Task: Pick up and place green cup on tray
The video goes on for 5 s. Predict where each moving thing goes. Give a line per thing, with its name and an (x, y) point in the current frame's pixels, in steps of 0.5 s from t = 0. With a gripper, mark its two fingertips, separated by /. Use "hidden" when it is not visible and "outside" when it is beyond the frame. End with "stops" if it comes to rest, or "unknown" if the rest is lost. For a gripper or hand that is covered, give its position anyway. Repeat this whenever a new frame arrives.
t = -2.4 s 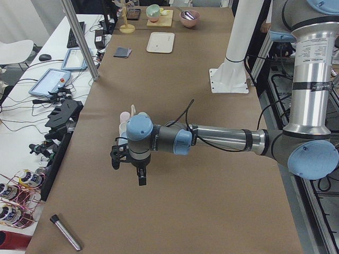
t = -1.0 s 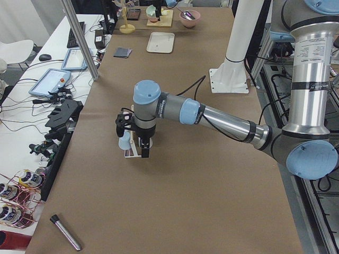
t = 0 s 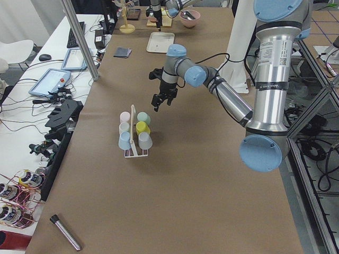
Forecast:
left gripper: (156, 111)/(169, 105) (156, 107)/(167, 108) (156, 103)/(166, 112) (158, 101)/(165, 116) (156, 102)/(163, 116) (154, 103)/(160, 116) (151, 105)/(157, 119) (148, 108)/(155, 122) (147, 109)/(153, 122) (146, 110)/(152, 123) (144, 110)/(151, 124)
right gripper: (160, 31)/(159, 29) (161, 32)/(161, 30) (162, 33)/(162, 31) (164, 35)/(163, 33) (164, 34)/(163, 33) (164, 34)/(164, 32) (164, 33)/(164, 31) (164, 31)/(163, 30) (162, 31)/(162, 29) (160, 30)/(160, 28) (162, 38)/(161, 36)

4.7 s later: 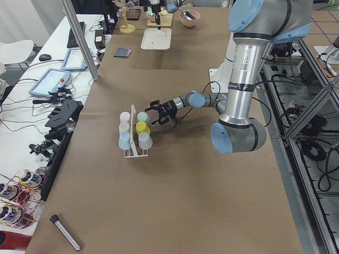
green cup: (144, 119) (144, 119) (144, 119) (143, 118) (142, 117) (142, 112) (142, 107) (144, 96) (147, 83) (153, 76) (160, 73)
cream tray: (156, 39) (160, 53) (164, 68) (167, 81) (169, 87) stops
left gripper: (145, 110)/(151, 123) (143, 110)/(150, 124) (141, 110)/(148, 124) (139, 111)/(147, 124) (140, 111)/(146, 123) (140, 106)/(144, 118) (140, 100)/(143, 112) (141, 90)/(145, 102) (143, 77)/(149, 88) (149, 73)/(156, 80) (156, 72)/(164, 74)
right gripper: (159, 30)/(159, 28) (163, 43)/(163, 41) (167, 56)/(167, 54) (170, 68)/(170, 65) (172, 70)/(171, 67) (168, 58)/(167, 56) (164, 47)/(163, 44) (165, 34)/(164, 32) (169, 22)/(168, 19) outside outside

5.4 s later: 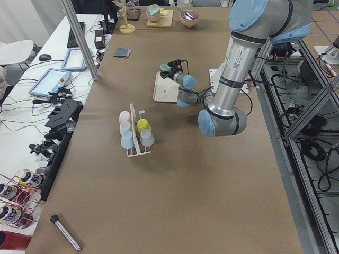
green cup: (166, 70) (166, 73) (167, 75) stops
left gripper: (161, 72)/(171, 69) (162, 74)/(171, 72) (162, 77)/(172, 74) (162, 79)/(172, 76) (162, 79)/(173, 76) (160, 74)/(171, 71) (153, 59)/(162, 57) (127, 71)/(136, 69) (100, 86)/(108, 83) (81, 104)/(89, 101) (108, 142)/(113, 136)

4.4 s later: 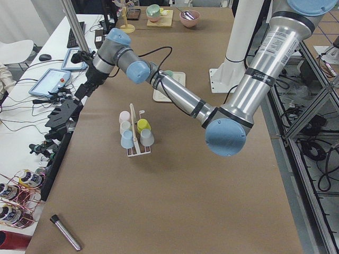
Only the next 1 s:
left gripper: (76, 98)/(85, 95) (104, 136)/(109, 131) (132, 174)/(133, 167)

